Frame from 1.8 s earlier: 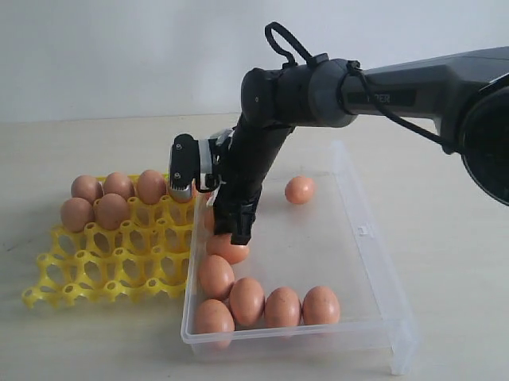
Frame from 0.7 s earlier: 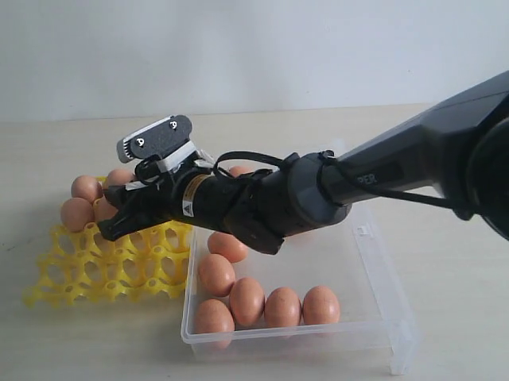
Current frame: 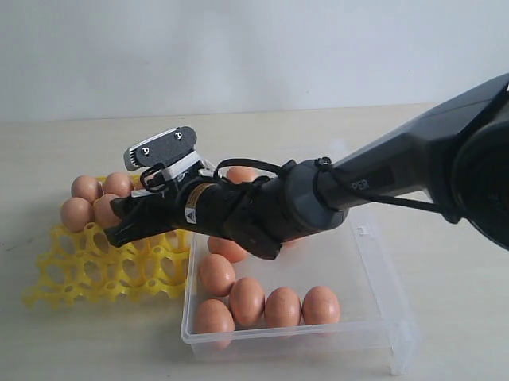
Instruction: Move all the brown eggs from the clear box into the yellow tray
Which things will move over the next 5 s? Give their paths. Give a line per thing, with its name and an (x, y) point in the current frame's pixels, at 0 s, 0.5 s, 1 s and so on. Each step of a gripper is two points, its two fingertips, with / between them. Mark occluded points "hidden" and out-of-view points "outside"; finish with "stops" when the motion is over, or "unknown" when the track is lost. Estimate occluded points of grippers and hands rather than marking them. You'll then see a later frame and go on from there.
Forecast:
brown egg: (228, 246) (228, 246) (230, 246) (221, 205) (190, 148) (168, 165) (178, 181) (182, 201) (181, 210) stops
brown egg: (216, 275) (216, 275) (216, 278) (216, 279) (216, 279) (216, 279) (216, 279) (216, 279) (217, 276) (219, 270) (221, 264)
brown egg: (288, 232) (258, 233) (263, 233) (265, 233) (257, 228) (239, 218) (231, 218) (233, 219) hidden hidden hidden
robot's right gripper: (114, 207)/(150, 186) (220, 225)/(255, 199) (206, 250)/(234, 223) (216, 247)/(237, 223) (151, 138)/(181, 119) (153, 177)/(183, 161) (157, 195)/(188, 178) (167, 181)/(204, 162) (205, 257)/(253, 243) (199, 278)/(242, 265) (201, 271)/(234, 258)

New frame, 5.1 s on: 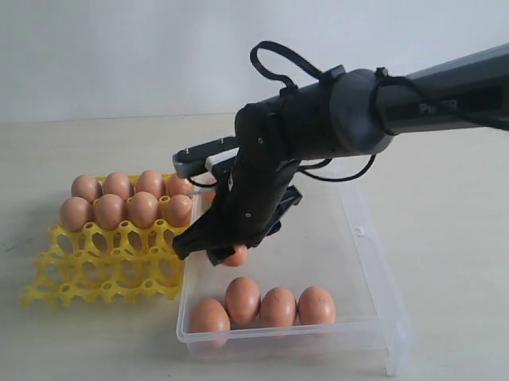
brown egg: (231, 250) (124, 127) (51, 185) (48, 218) (57, 224) (64, 240) stops
brown egg: (243, 300) (243, 300) (243, 300) (243, 300) (243, 300) (243, 300) (244, 300) (245, 301) hidden (91, 190) (91, 196)
brown egg: (278, 310) (278, 310) (278, 310) (278, 310) (278, 310) (279, 310) (280, 310) (282, 310) (266, 306) (240, 294) (240, 294)
brown egg: (317, 308) (317, 308) (317, 308) (317, 308) (317, 308) (317, 308) (319, 308) (321, 308) (306, 309) (274, 310) (271, 312)
robot's right gripper: (211, 259)/(243, 243) (101, 128)/(136, 108) (29, 221)/(61, 196) (31, 234)/(64, 214) (33, 237)/(75, 211) (102, 157)/(148, 138) (205, 268)/(254, 257) (220, 297)/(259, 289) (166, 186)/(201, 171) (92, 197)/(124, 173) (77, 225)/(111, 205)

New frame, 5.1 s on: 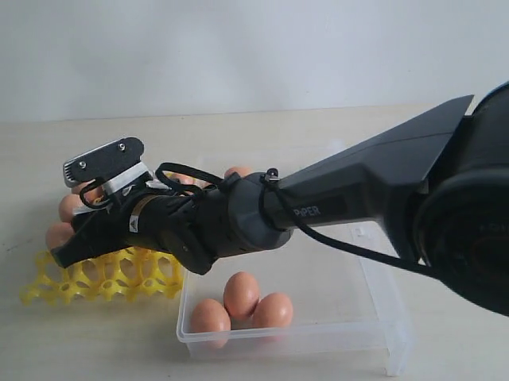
brown egg: (91, 197) (101, 237) stops
brown egg: (241, 295) (239, 294) (239, 294) (242, 295) (207, 221) (162, 188) (125, 193) (139, 236) stops
brown egg: (272, 313) (270, 312) (270, 312) (273, 312) (278, 312) (276, 314) (267, 317) (261, 319) (262, 320) (260, 316) (258, 313)
robot's right gripper: (75, 226)/(113, 204) (143, 204)/(191, 191) (211, 249)/(260, 246) (217, 289)/(260, 287) (216, 242)/(253, 235) (113, 181)/(147, 160) (112, 219)/(143, 197) (115, 231)/(151, 204) (173, 225)/(217, 198) (238, 321)/(268, 280) (228, 327)/(255, 286)

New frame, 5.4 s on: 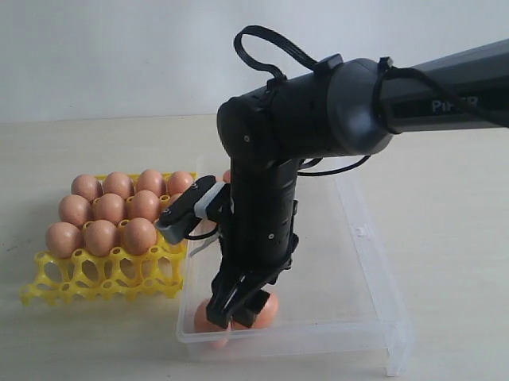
brown egg: (256, 310) (247, 308) (251, 301) (245, 252) (192, 217) (157, 202) (173, 233) stops
robot's right gripper: (240, 323)/(264, 281) (246, 328)/(250, 278) (230, 315)/(244, 270) (224, 278)/(239, 244) (134, 200)/(165, 178) (142, 223)/(172, 200) (153, 203)/(174, 175) (260, 234)/(259, 210) (237, 248)/(225, 205) (228, 217)/(228, 217) (221, 210)/(218, 174)

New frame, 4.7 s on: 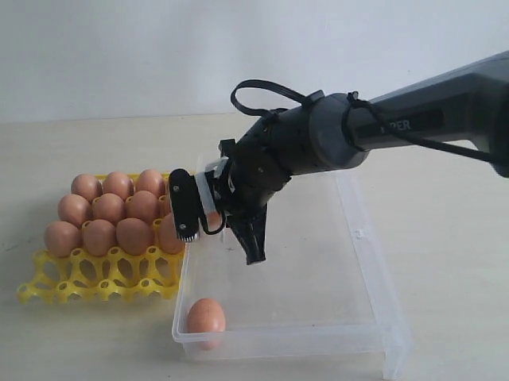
brown egg: (223, 213) (221, 212) (220, 211) (217, 217) (153, 139) (91, 154) (40, 188) (36, 201) (31, 214) (26, 217) (20, 197)
robot's right gripper: (231, 221)/(228, 212) (222, 216)/(219, 173) (231, 235)/(228, 190) (228, 236)/(226, 205) (161, 147)/(182, 114) (48, 206)/(81, 179) (21, 214)/(55, 196) (19, 244)/(52, 224) (14, 244)/(45, 224) (9, 238)/(42, 222) (3, 207)/(38, 197)

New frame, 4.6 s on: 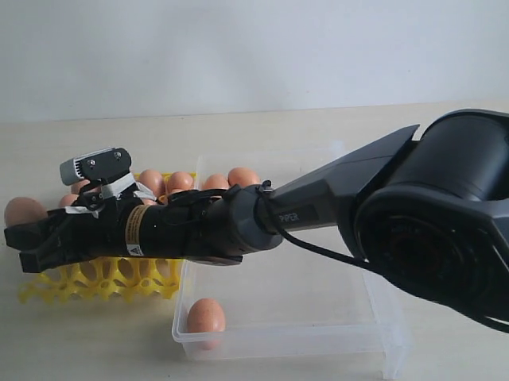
brown egg: (25, 215) (19, 194) (34, 191) (64, 208) (65, 250) (45, 267) (41, 254) (45, 260) (49, 268) stops
robot's right gripper: (7, 235)/(40, 219) (2, 203)/(38, 195) outside/(29, 212) (63, 234)/(97, 208) (93, 262)/(92, 219) (66, 277)/(54, 238) (62, 267)/(53, 229) (62, 267)/(55, 227) (65, 265)/(61, 218) (186, 218)/(210, 206) (189, 291)/(240, 284)

